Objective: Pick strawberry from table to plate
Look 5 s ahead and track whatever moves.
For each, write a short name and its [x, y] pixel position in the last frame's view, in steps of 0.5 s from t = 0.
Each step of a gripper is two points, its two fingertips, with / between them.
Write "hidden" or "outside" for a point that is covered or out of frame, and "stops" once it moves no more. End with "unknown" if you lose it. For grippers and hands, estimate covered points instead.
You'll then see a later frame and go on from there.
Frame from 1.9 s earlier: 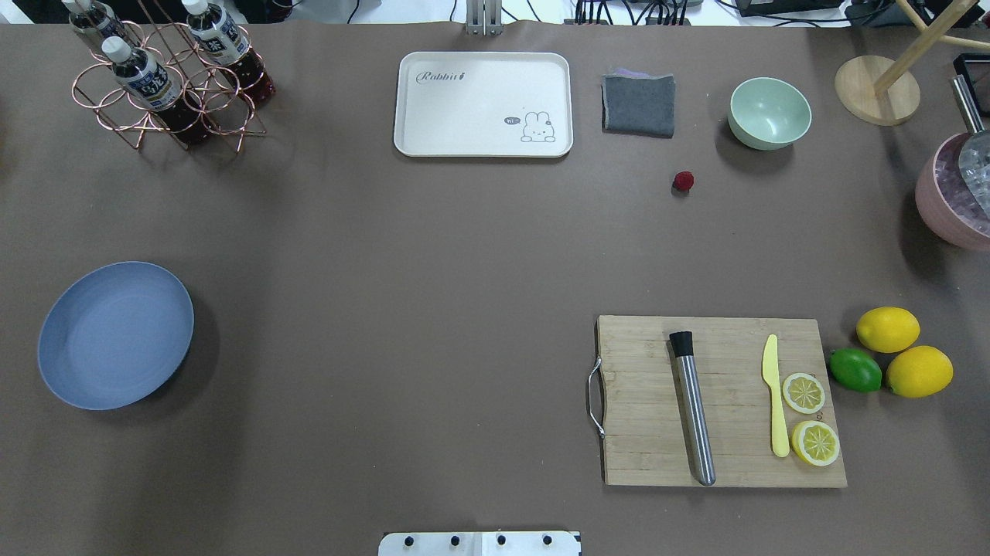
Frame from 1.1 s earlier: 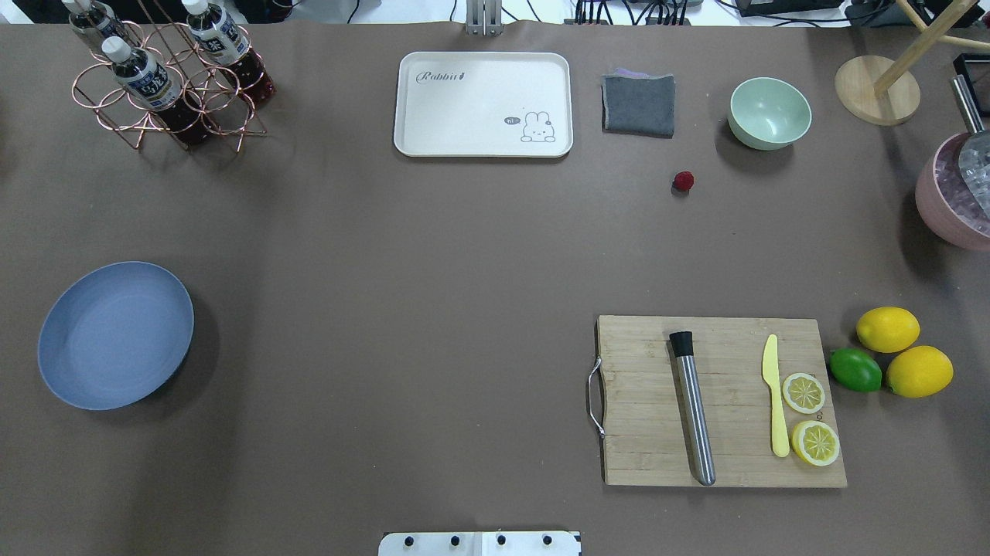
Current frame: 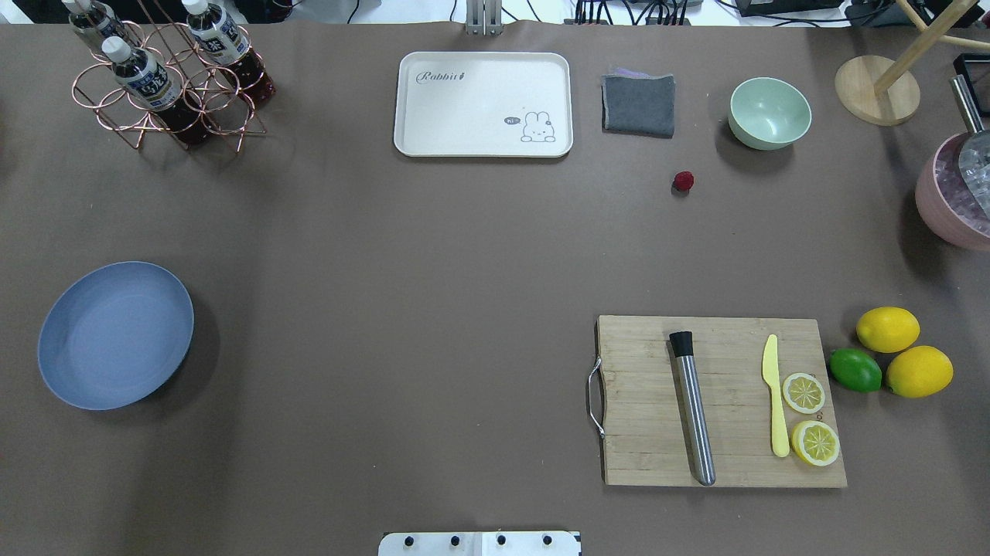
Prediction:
blue plate: [116, 335] [116, 335] [116, 335] [116, 335] [116, 335] [116, 335] [116, 335] [116, 335] [122, 344] [211, 317] [349, 277]
robot's left gripper: outside outside outside outside outside [1, 310]/[52, 318] [20, 316]/[58, 323] [40, 319]/[69, 325] [59, 332]/[63, 333] [126, 310]/[128, 310] [297, 288]/[299, 287]
robot's right gripper: outside outside outside outside outside outside outside outside outside outside [855, 170]/[907, 158]

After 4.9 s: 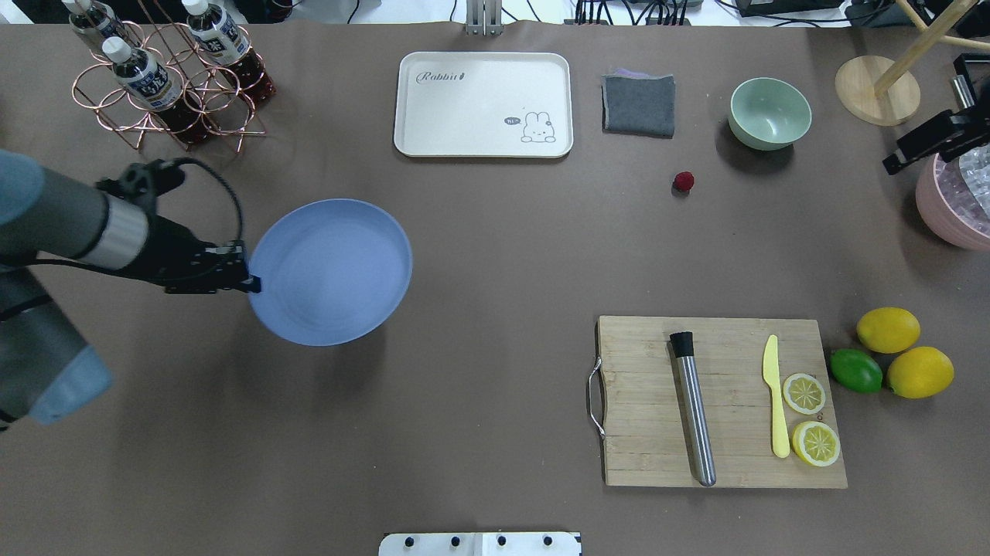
blue plate: [329, 272] [425, 296] [488, 318] [495, 332] [497, 338] stops
red strawberry: [682, 182] [682, 182] [682, 182] [682, 182] [682, 182] [682, 182] [643, 207] [574, 251] [505, 295] [484, 324] [499, 336]
robot's left gripper: [255, 289]/[257, 288] [397, 313]/[399, 312] [414, 335]/[416, 334] [423, 352]/[425, 352] [417, 358]/[437, 351] [404, 361]/[452, 344] [392, 343]/[440, 325] [288, 251]/[335, 239] [226, 215]/[273, 205] stops
robot's right gripper: [888, 170]/[939, 158] [761, 173]/[813, 161] [688, 184]/[735, 175] [671, 184]/[715, 174] [666, 183]/[704, 175] [673, 185]/[694, 180] [655, 172]/[670, 169] [541, 234]/[558, 235] [465, 315]/[484, 315] [478, 331]/[497, 330] [492, 324]/[524, 324]

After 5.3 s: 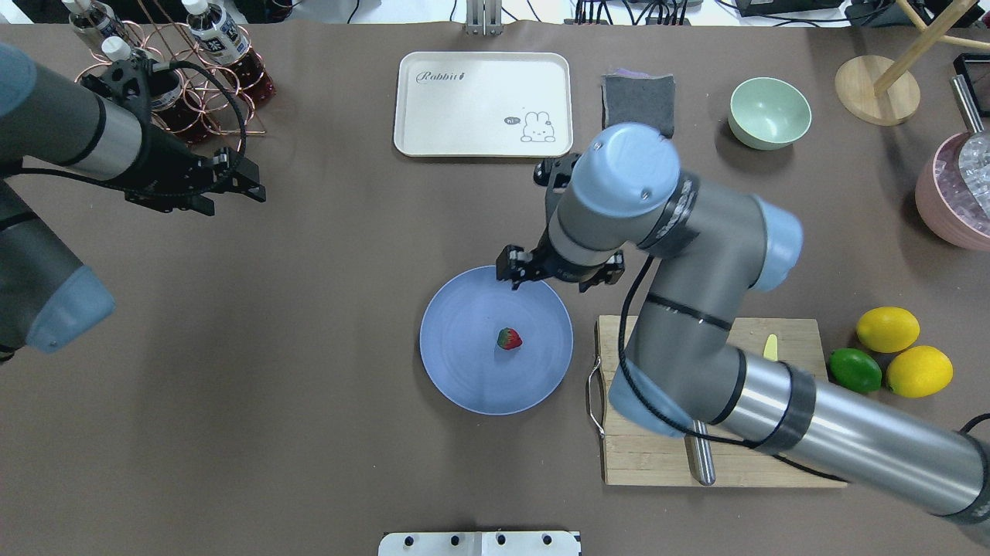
robot's left gripper: [216, 208]/[263, 196] [85, 172]/[135, 169] outside outside outside outside outside stops
robot's right gripper: [516, 287]/[572, 288] [684, 183]/[745, 177] [953, 173]/outside outside outside stops

